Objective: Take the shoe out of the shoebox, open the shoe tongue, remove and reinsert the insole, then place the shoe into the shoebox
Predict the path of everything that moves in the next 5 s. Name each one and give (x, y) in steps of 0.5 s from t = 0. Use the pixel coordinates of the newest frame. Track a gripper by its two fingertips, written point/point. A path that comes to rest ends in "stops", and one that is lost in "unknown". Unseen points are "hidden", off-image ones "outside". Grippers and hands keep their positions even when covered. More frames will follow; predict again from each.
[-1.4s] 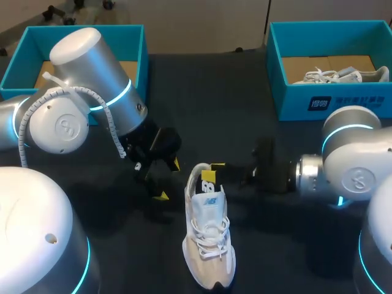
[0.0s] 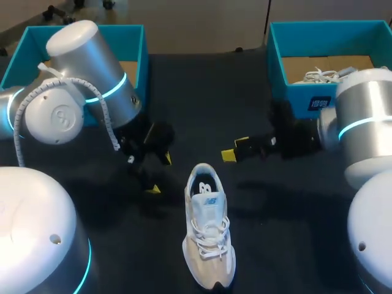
robot's left gripper: (168, 167)/(159, 192) (152, 160)/(142, 185) (140, 151)/(131, 176) (131, 147)/(122, 171) (127, 139)/(114, 163) (116, 127)/(101, 151) (117, 123)/(100, 147) (111, 117)/(91, 140) (108, 106)/(84, 128) stops
robot's right gripper: (223, 158)/(235, 147) (221, 155)/(231, 139) (232, 145)/(240, 132) (232, 141)/(247, 129) (219, 146)/(243, 135) (207, 155)/(238, 143) (208, 154)/(241, 144) (198, 156)/(232, 146) (188, 173)/(223, 166) (195, 174)/(209, 172) (202, 179)/(202, 179)

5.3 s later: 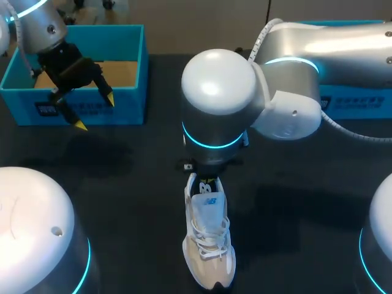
robot's right gripper: (204, 180)/(204, 180) (205, 180)/(205, 180) (202, 182)/(202, 182) (199, 187)/(199, 187) (203, 185)/(203, 185) (209, 183)/(209, 183) (208, 190)/(208, 190) (211, 185)/(211, 185) (215, 192)/(215, 192) (211, 189)/(211, 189) (215, 187)/(215, 187)

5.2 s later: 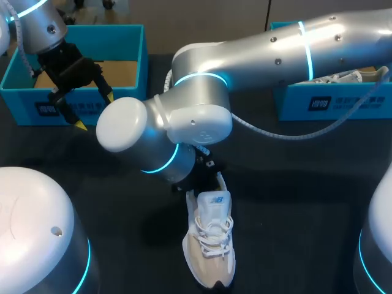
robot's right gripper: (216, 191)/(216, 191) (210, 192)/(210, 192) (208, 195)/(208, 195) (207, 199)/(207, 199) (207, 188)/(207, 188) (210, 193)/(211, 193) (204, 202)/(214, 201) (193, 207)/(219, 203) (188, 208)/(223, 203) (187, 210)/(223, 206) (191, 220)/(210, 218)

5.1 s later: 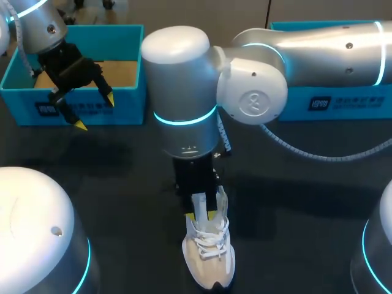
robot's right gripper: (194, 221)/(208, 219) (205, 214)/(209, 213) (206, 212)/(214, 211) (204, 208)/(212, 207) (201, 204)/(211, 201) (186, 193)/(206, 180) (182, 194)/(198, 165) (195, 188)/(200, 156) (196, 180)/(195, 148) (198, 181)/(196, 151) (204, 182)/(202, 153)

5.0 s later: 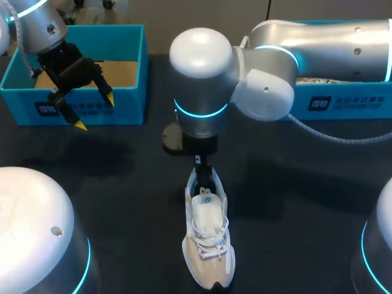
white and beige sneaker: (208, 228) (208, 228) (208, 223) (215, 213) (222, 196) (230, 180) (251, 149) (283, 108) (307, 79) (312, 72) (315, 69)
robot's right gripper: (204, 182)/(202, 153) (204, 183)/(203, 155) (205, 177)/(205, 166) (208, 167)/(208, 163) (220, 127)/(220, 124) (225, 121)/(224, 117) (238, 104)/(237, 100) (260, 64)/(258, 60) (286, 37)/(285, 34) (291, 31)/(289, 27) (295, 28)/(294, 25)

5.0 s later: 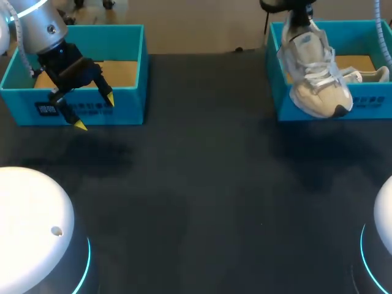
white and beige sneaker: (315, 69) (347, 37) (355, 23) (352, 24) (350, 21) (337, 16) (323, 11) (330, 9) (331, 12) (331, 11) (330, 20)
robot's left gripper: (110, 106)/(86, 128) (110, 106)/(86, 128) (110, 106)/(86, 128) (110, 106)/(86, 128) (110, 106)/(86, 128) (110, 106)/(86, 128) (110, 106)/(86, 128) (110, 106)/(86, 128) (110, 106)/(86, 128) (94, 92)/(81, 115) (64, 86)/(65, 103)
robot's right gripper: (295, 28)/(294, 25) (320, 2)/outside outside outside outside outside outside (379, 4)/(383, 3) (379, 7)/(383, 6) (379, 7)/(383, 6) (377, 18)/(381, 17)

